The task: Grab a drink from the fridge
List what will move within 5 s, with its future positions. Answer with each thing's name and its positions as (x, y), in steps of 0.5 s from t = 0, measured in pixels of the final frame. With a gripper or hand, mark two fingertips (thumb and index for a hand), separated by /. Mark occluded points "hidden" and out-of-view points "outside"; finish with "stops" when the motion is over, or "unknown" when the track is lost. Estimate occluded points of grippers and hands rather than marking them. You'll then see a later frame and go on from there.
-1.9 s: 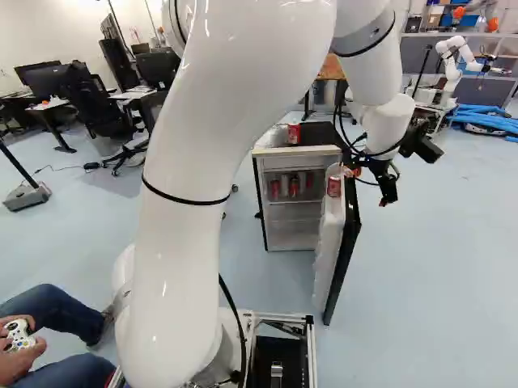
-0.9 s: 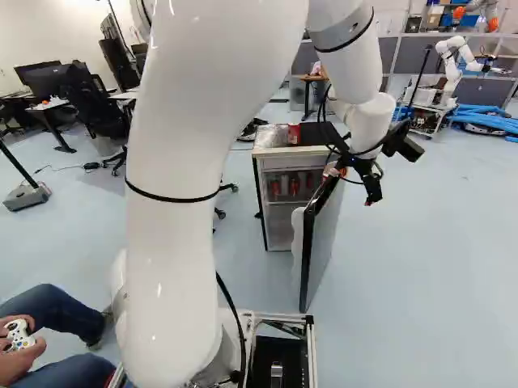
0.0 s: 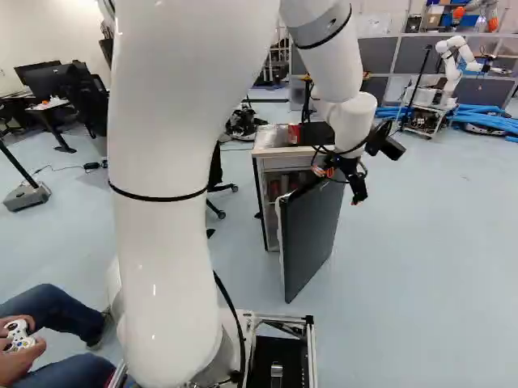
black mini fridge door: (311, 227) (309, 224) (307, 221) (306, 218) (304, 214) (302, 211) (302, 210) stops
robot gripper: (328, 173)/(354, 204) (319, 174)/(346, 204) (311, 175)/(339, 204) (302, 177)/(331, 205) (292, 180)/(325, 209) (284, 181)/(320, 206) (280, 181)/(315, 200) (275, 180)/(310, 194) (271, 179)/(307, 189) (268, 177)/(304, 184) (267, 175)/(303, 182)

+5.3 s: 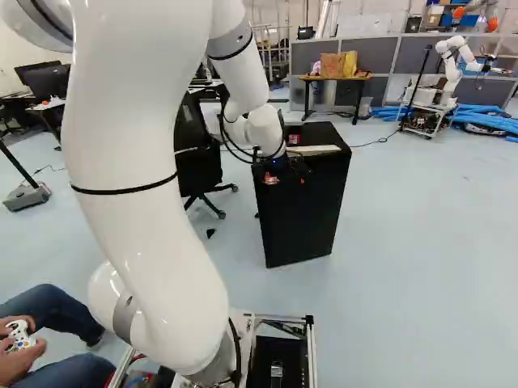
robot gripper: (267, 175)/(303, 181) (268, 173)/(303, 179) (268, 171)/(303, 176) (268, 169)/(303, 173) (269, 168)/(303, 172) (269, 167)/(303, 170) (270, 165)/(303, 169) (270, 164)/(303, 167) (268, 167)/(301, 171) (267, 164)/(298, 162) (270, 150)/(302, 150)

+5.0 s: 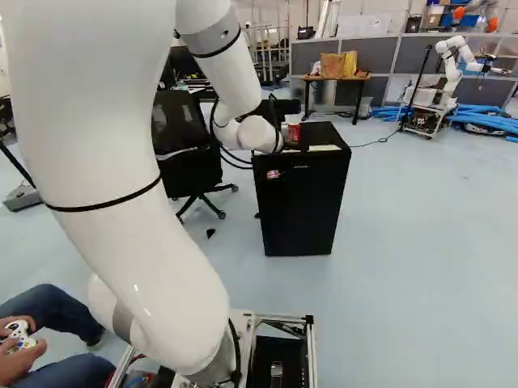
robot gripper: (270, 150)/(302, 150) (270, 137)/(303, 139) (272, 131)/(304, 134) (275, 128)/(306, 130) (279, 128)/(307, 130) (281, 130)/(307, 133) (282, 132)/(308, 134) (283, 132)/(307, 134) (287, 132)/(305, 133) (288, 129)/(306, 130) (289, 126)/(306, 127)

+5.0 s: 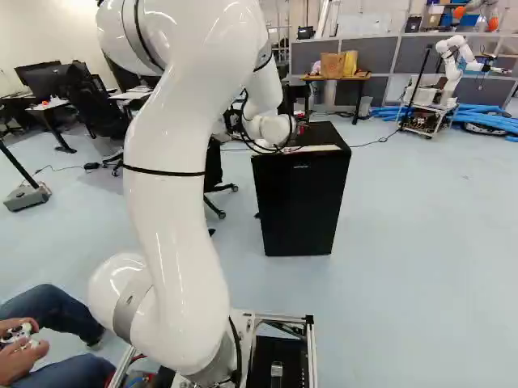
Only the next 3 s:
red soda can: (297, 128) (294, 127) (287, 129) (274, 135) (259, 146) (247, 160) (241, 171)
white game controller: (19, 339) (17, 343) (9, 344) stops
robot gripper: (289, 126)/(306, 127) (286, 125)/(303, 126) (278, 128)/(296, 129) (265, 134)/(284, 135) (249, 144)/(270, 145) (236, 157)/(259, 159) (230, 168)/(253, 170)
hand on the left: (10, 334)/(37, 329) (8, 337)/(33, 334) (5, 335)/(25, 336) stops
hand on the right: (27, 339)/(44, 341) (25, 344)/(40, 347) (16, 348)/(29, 351) (7, 349)/(21, 352) (7, 353)/(22, 356) stops

